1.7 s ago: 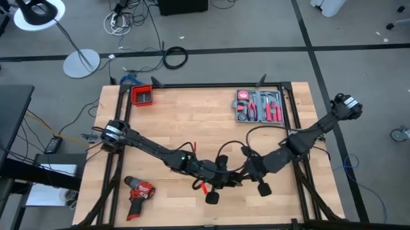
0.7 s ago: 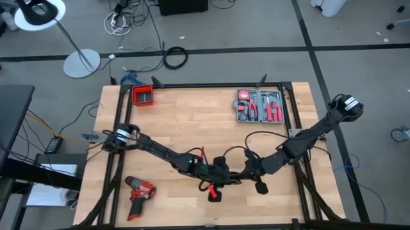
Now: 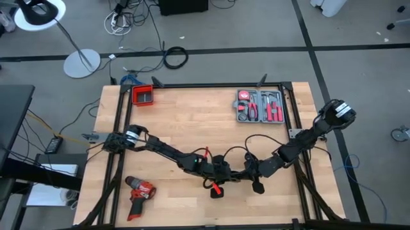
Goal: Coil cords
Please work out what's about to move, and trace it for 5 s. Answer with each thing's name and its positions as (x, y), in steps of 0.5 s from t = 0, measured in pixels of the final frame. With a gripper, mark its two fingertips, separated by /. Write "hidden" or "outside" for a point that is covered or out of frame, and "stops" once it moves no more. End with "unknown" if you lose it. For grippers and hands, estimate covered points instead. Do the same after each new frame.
robot's left gripper: (229, 180)/(229, 180) (228, 179)/(228, 180) (227, 179)/(227, 182) (226, 180)/(226, 183) (224, 181)/(224, 183) (221, 180)/(221, 183) (221, 177)/(221, 180) (219, 180)/(218, 182) (227, 181)/(226, 184) (245, 180)/(244, 183) (250, 182)/(248, 186)
robot's right gripper: (239, 179)/(239, 178) (238, 181)/(238, 180) (239, 182)/(238, 180) (239, 182)/(238, 180) (239, 181)/(238, 180) (239, 182)/(238, 181) (239, 182)/(238, 181) (239, 183)/(239, 182) (243, 180)/(243, 179) (252, 170)/(251, 169) (282, 167)/(281, 166)

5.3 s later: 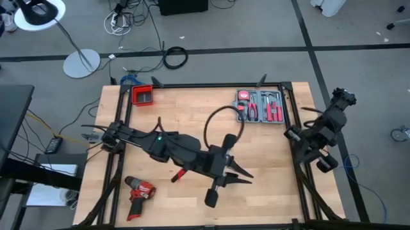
robot's left gripper: (252, 177)/(251, 182) (247, 164)/(246, 169) (229, 142)/(228, 148) (223, 136)/(222, 143) (207, 115)/(206, 122) (213, 119)/(212, 127) (224, 106)/(222, 112) (234, 132)/(233, 136) (218, 153)/(217, 157) (190, 149)/(188, 153) (177, 153)/(176, 156)

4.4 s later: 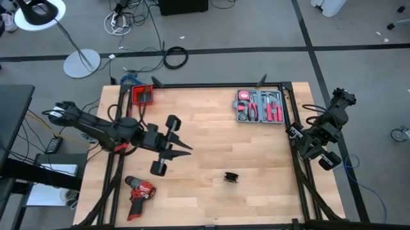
robot's left gripper: (194, 149)/(193, 153) (179, 152)/(178, 155) (164, 150)/(163, 153) (158, 150)/(157, 153) (159, 153)/(158, 156) (158, 152)/(157, 155) (151, 148)/(150, 151) (148, 146)/(147, 149) stops

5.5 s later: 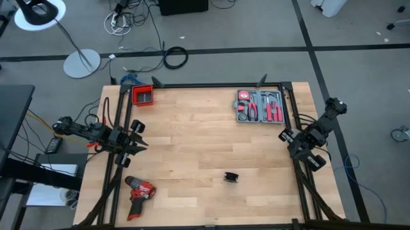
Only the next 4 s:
robot's right gripper: (292, 158)/(291, 157) (283, 156)/(282, 155) stops

